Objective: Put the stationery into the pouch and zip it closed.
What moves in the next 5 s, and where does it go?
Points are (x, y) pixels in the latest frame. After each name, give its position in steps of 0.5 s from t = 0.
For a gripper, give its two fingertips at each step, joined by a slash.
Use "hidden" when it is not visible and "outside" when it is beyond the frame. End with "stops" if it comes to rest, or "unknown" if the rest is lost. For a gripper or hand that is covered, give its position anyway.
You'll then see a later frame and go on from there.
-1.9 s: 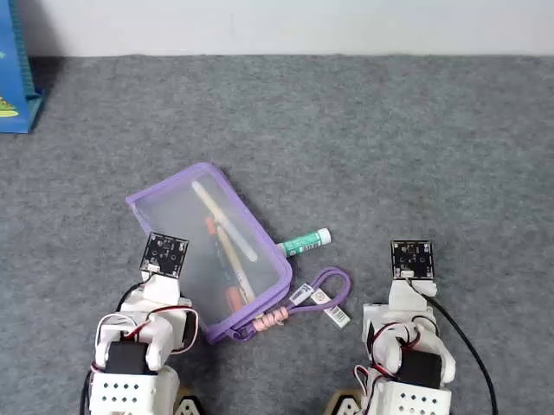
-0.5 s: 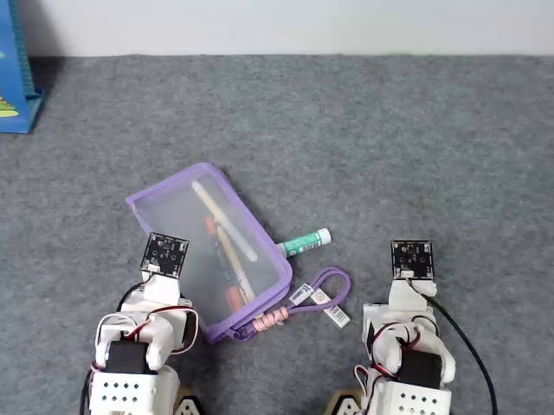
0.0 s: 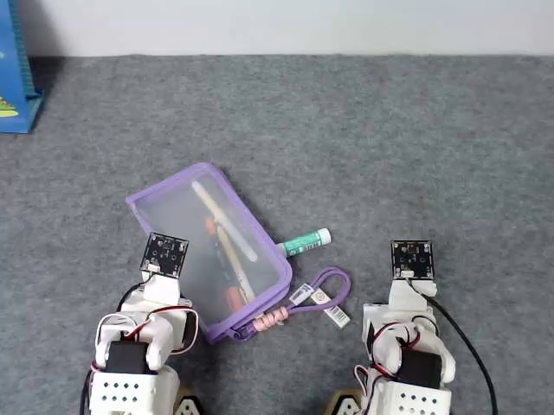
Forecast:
right gripper: (400, 297)/(393, 297) (400, 297)/(393, 297) (400, 297)/(393, 297) (396, 282)/(390, 284) (383, 276)/(376, 279) (342, 273)/(332, 280) (315, 289)/(304, 306) (293, 301)/(281, 328) (293, 302)/(281, 330) (289, 302)/(279, 329) (282, 301)/(274, 326)

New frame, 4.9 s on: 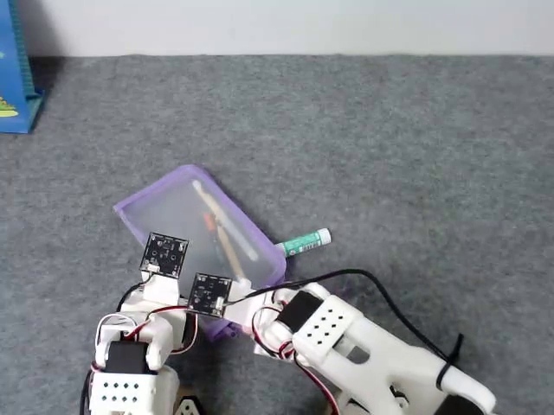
purple mesh zipper pouch: (202, 247) (202, 247) (202, 247) (202, 247) (202, 247) (202, 246) (203, 243) (206, 237) (205, 233) (199, 224) (195, 217)
left gripper: (167, 292)/(160, 290) (167, 292)/(160, 290) (167, 292)/(160, 290) (167, 292)/(160, 290) (167, 292)/(160, 290) (167, 292)/(160, 290) (177, 292)/(160, 290) (172, 292)/(160, 290) (160, 271)/(148, 269) (194, 272)/(155, 266) (224, 275)/(164, 266)
right gripper: (282, 301)/(274, 326) (282, 303)/(274, 325) (280, 303)/(272, 323) (278, 312)/(274, 320) (278, 312)/(274, 319) (281, 303)/(278, 310) (283, 298)/(280, 305) (287, 285)/(282, 292) (278, 276)/(274, 283) (276, 267)/(272, 273) (275, 259)/(270, 265)

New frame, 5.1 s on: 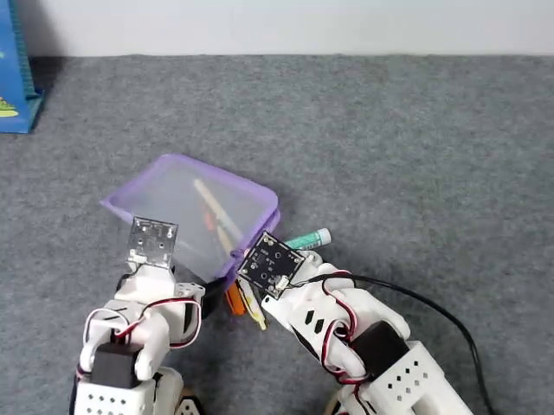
purple mesh zipper pouch: (195, 216) (194, 214) (194, 192) (207, 198) (214, 202) (214, 202) (208, 201) (207, 201) (206, 199) (204, 198) (216, 201)
left gripper: (227, 278)/(169, 268) (227, 282)/(171, 270) (171, 265)/(162, 263) (167, 264)/(159, 263) (164, 264)/(157, 263) (163, 264)/(156, 263) (163, 264)/(156, 263) (163, 264)/(156, 263) (164, 264)/(158, 263) (163, 264)/(156, 263) (185, 267)/(154, 262)
right gripper: (275, 259)/(270, 265) (275, 259)/(270, 265) (281, 259)/(267, 268) (292, 256)/(267, 271) (289, 257)/(261, 276) (267, 263)/(246, 287) (248, 272)/(242, 280) (266, 259)/(261, 265) (293, 243)/(288, 249) (344, 227)/(338, 233) (327, 234)/(322, 239)

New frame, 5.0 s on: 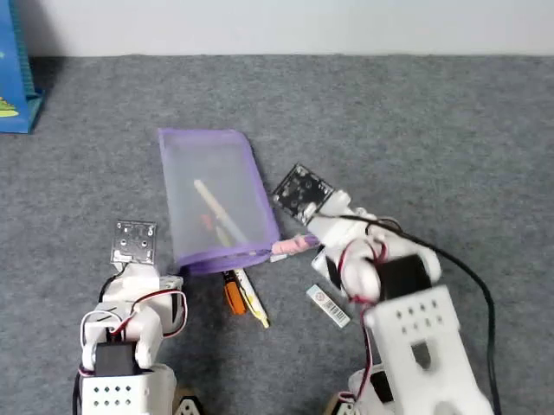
purple mesh zipper pouch: (216, 201) (235, 206) (254, 211) (252, 214) (195, 195) (154, 215) (142, 220) stops
eraser with barcode sleeve: (329, 307) hidden hidden hidden (329, 307) (329, 307) (329, 307) (329, 307) (324, 312) (326, 319) (302, 295)
left gripper: (185, 267)/(154, 262) (192, 265)/(153, 259) (199, 264)/(153, 256) (174, 248)/(151, 248) (149, 232)/(140, 233) (105, 233)/(97, 236) (91, 241)/(84, 244) stops
right gripper: (327, 234)/(322, 239) (320, 251)/(315, 257) (312, 268)/(308, 274) (319, 278)/(313, 286) (387, 239)/(332, 293) (402, 227)/(345, 276) (390, 232)/(340, 268) (352, 261)/(317, 290) (335, 292)/(312, 312) (331, 309)/(317, 321) (305, 284)/(290, 298)

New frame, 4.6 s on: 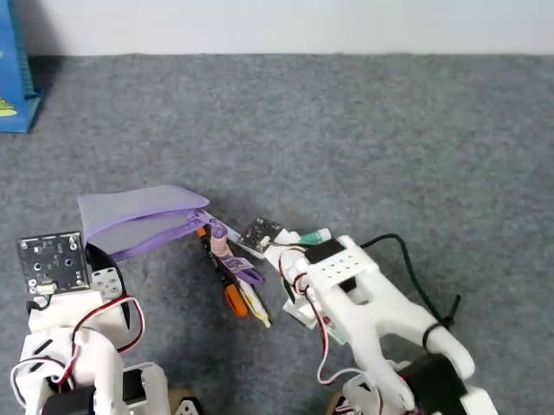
purple mesh zipper pouch: (140, 220) (141, 219) (142, 219) (148, 213) (156, 202) (159, 198) (159, 195) (158, 198) (151, 200) (144, 202) (141, 202)
eraser with barcode sleeve: (327, 321) (296, 289) (264, 257) (237, 230) (212, 205) (189, 189) (171, 181) (165, 197) (159, 200) (153, 203) (151, 204)
left gripper: (88, 243)/(81, 246) (91, 242)/(84, 245) (94, 242)/(87, 244) (103, 234)/(96, 236) (116, 222)/(108, 223) (121, 217)/(113, 218) (121, 217)/(113, 218) (121, 217)/(113, 218) (107, 220)/(99, 221) (93, 223)/(85, 225) (87, 224)/(80, 227)
right gripper: (331, 311)/(319, 322) (299, 277)/(283, 292) (267, 243)/(248, 261) (239, 214)/(219, 234) (214, 188)/(195, 209) (190, 172)/(173, 191) (171, 164)/(157, 182) (209, 152)/(171, 187) (233, 181)/(201, 209) (257, 209)/(231, 231) (253, 227)/(236, 241)

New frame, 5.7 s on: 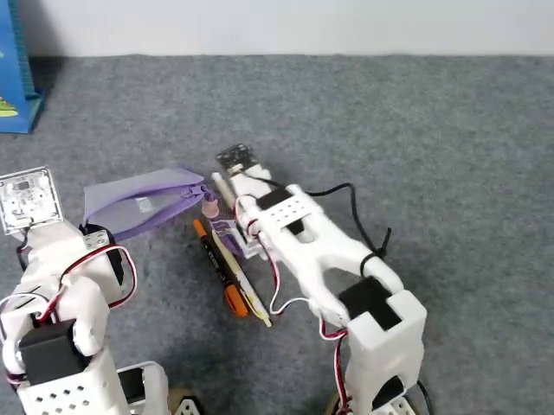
eraser with barcode sleeve: (151, 204) (151, 204) (151, 204) (151, 204) (151, 203) (151, 202) (151, 202) (151, 202) (141, 203) (135, 203) (135, 201)
cream and white pen: (242, 214) (291, 241) (308, 269) (310, 277) (308, 278) (306, 279) hidden hidden hidden (291, 299) (287, 278)
right gripper: (251, 214)/(243, 220) (295, 237)/(288, 242) (309, 257)/(297, 264) (308, 251)/(291, 261) (305, 239)/(284, 252) (298, 224)/(272, 242) (280, 211)/(244, 237) (282, 246)/(254, 269) (275, 267)/(260, 280) (271, 264)/(264, 271) (272, 247)/(264, 253)

